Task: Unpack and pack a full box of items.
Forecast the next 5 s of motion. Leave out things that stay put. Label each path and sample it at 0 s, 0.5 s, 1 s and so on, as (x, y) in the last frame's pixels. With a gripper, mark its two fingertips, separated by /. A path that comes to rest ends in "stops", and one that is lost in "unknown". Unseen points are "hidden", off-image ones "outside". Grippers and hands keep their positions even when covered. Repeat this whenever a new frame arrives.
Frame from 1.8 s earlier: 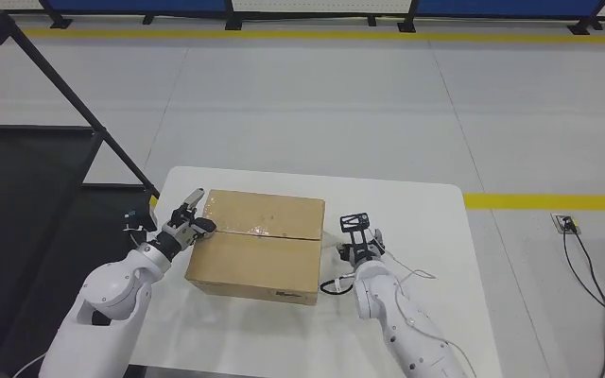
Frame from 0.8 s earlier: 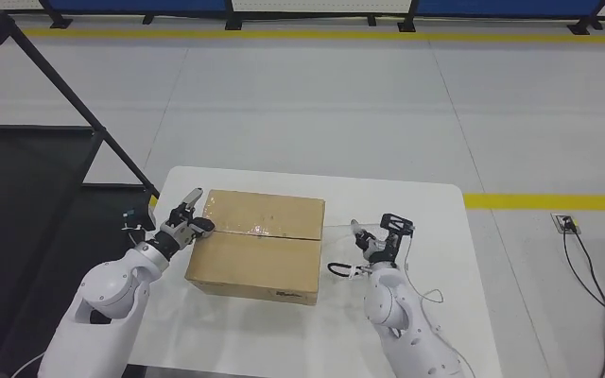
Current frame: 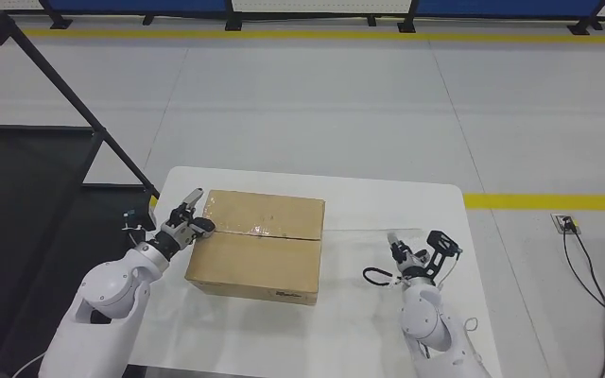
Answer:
clear tape strip: (372, 232) (357, 246) (349, 250) (349, 250) (348, 248) (347, 244) (349, 237) (358, 227) (370, 228) (369, 222) (369, 222)
robot's left gripper: (209, 225)/(199, 188) (208, 225)/(199, 189) (207, 226)/(196, 189) (207, 227)/(196, 191) (208, 227)/(197, 191) (205, 227)/(194, 191) (204, 226)/(193, 191) (204, 227)/(191, 191) (206, 229)/(193, 194) (198, 230)/(183, 195) (198, 231)/(183, 197)
robot's right gripper: (385, 228)/(419, 253) (417, 236)/(447, 271) (398, 231)/(422, 259) (390, 225)/(394, 252) (358, 226)/(351, 263) (346, 217)/(338, 256) (372, 203)/(354, 233) (389, 205)/(360, 221) (389, 223)/(359, 231) (367, 198)/(350, 217) (368, 210)/(350, 221)

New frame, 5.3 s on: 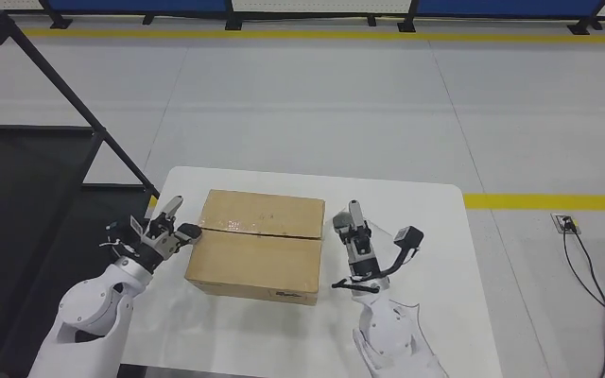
clear tape strip: (364, 225) (349, 217) (324, 215) (303, 214) (288, 216) (275, 218) (263, 219) (256, 223) (258, 228) (261, 231) (262, 232)
robot's left gripper: (196, 230)/(178, 196) (192, 231)/(171, 197) (190, 231)/(167, 197) (188, 230)/(164, 197) (187, 230)/(162, 196) (184, 229)/(158, 195) (181, 228)/(153, 194) (174, 223)/(140, 191) (185, 223)/(154, 190) (204, 221)/(177, 187) (213, 220)/(190, 186)
robot's right gripper: (355, 203)/(343, 214) (317, 200)/(323, 210) (277, 200)/(300, 210) (253, 204)/(285, 212) (237, 205)/(272, 213) (221, 206)/(260, 214) (205, 208)/(248, 215) (199, 211)/(242, 220) (214, 199)/(241, 225) (239, 198)/(259, 231) (275, 200)/(287, 234)

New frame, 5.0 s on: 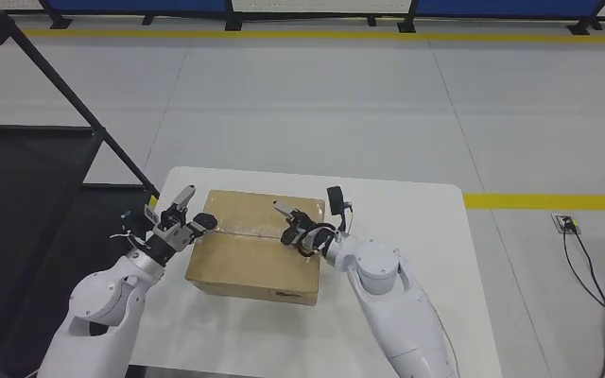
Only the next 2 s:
robot's left gripper: (213, 220)/(190, 186) (219, 221)/(199, 187) (221, 223)/(203, 189) (223, 225)/(207, 191) (224, 225)/(208, 190)
robot's right gripper: (275, 200)/(287, 234) (308, 206)/(313, 239) (326, 204)/(325, 238) (344, 211)/(333, 244) (351, 210)/(342, 243)

